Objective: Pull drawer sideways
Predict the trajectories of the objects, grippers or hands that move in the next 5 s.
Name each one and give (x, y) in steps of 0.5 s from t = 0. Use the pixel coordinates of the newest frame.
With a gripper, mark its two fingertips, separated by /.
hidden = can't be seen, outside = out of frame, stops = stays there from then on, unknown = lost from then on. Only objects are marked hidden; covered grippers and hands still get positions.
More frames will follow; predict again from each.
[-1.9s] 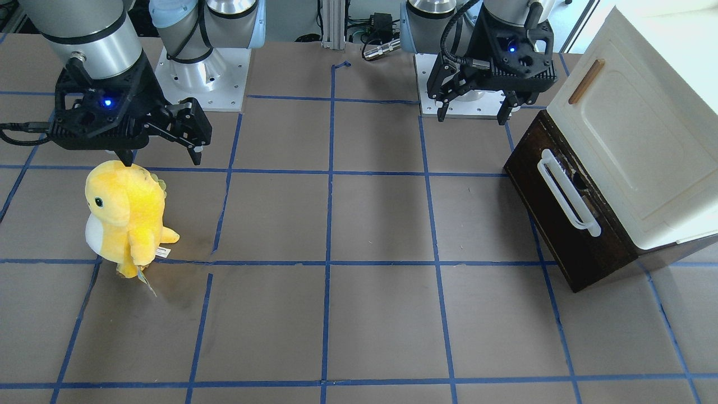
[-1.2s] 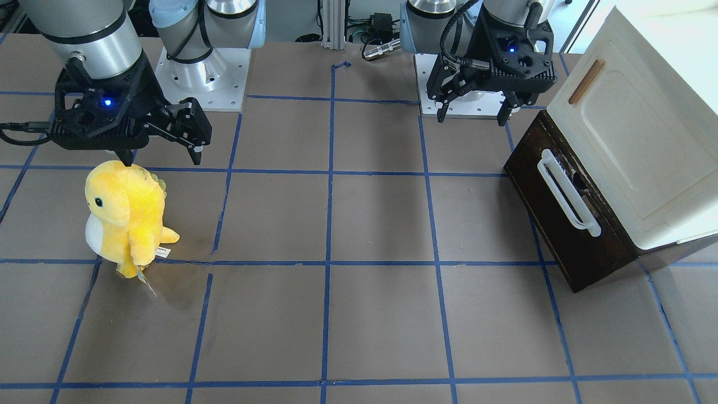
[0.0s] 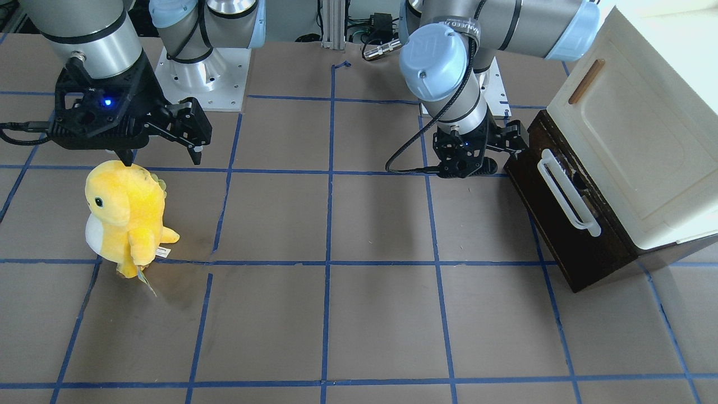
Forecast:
robot's left gripper: (517, 150)/(472, 156) (538, 152)/(499, 161) (549, 166)/(518, 178) (547, 173)/(521, 188) (549, 168)/(525, 185) (570, 163)/(544, 177) (575, 159)/(551, 175) (575, 159)/(557, 170) (571, 161)/(565, 165) stops

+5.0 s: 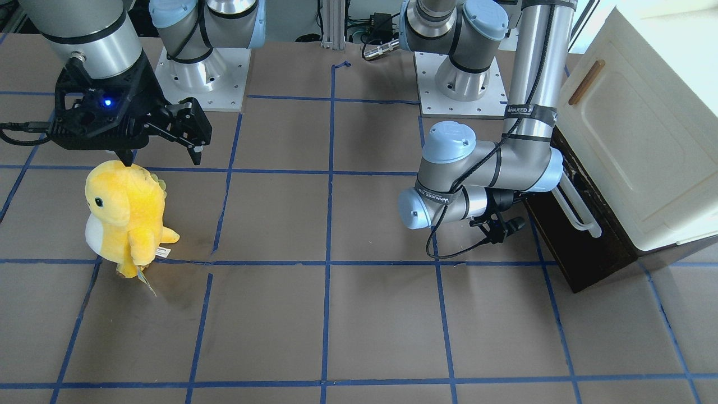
robot's left gripper: (568, 165)/(563, 168) (566, 166)/(561, 169) (566, 167)/(561, 171) (565, 168)/(560, 172) (556, 173)/(555, 173) (558, 169)/(550, 175) (565, 167)/(553, 176) (568, 167)/(559, 174) (566, 168)/(560, 172) stops

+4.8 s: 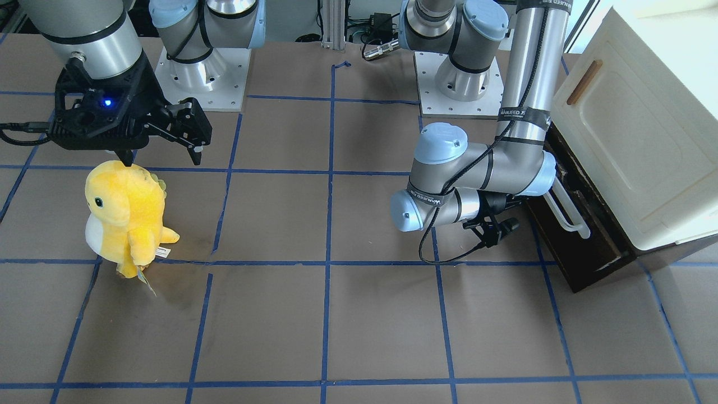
robot's left gripper: (561, 169)/(556, 173) (561, 169)/(556, 173) (555, 171)/(551, 174) (552, 171)/(547, 175) (550, 171)/(545, 175) (547, 171)/(543, 175) (542, 172)/(537, 176) (537, 173)/(532, 177) (535, 173)/(531, 177) (532, 173)/(528, 177) (525, 174)/(521, 178)

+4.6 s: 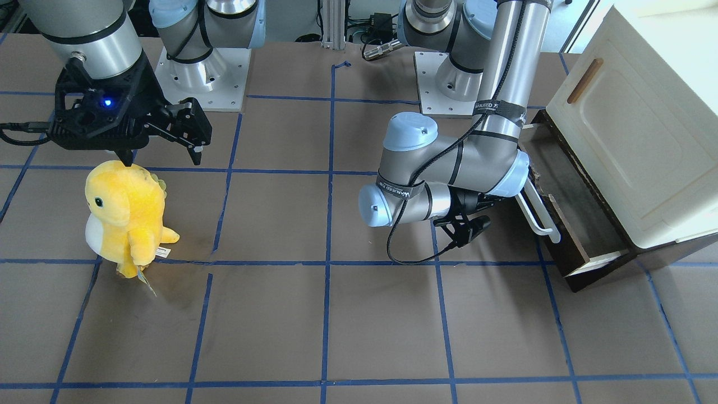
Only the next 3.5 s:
robot's left gripper: (532, 173)/(528, 177) (524, 175)/(520, 179) (523, 175)/(518, 180) (526, 171)/(514, 182) (526, 159)/(499, 179) (525, 147)/(482, 165) (503, 129)/(451, 143) (494, 129)/(441, 134)

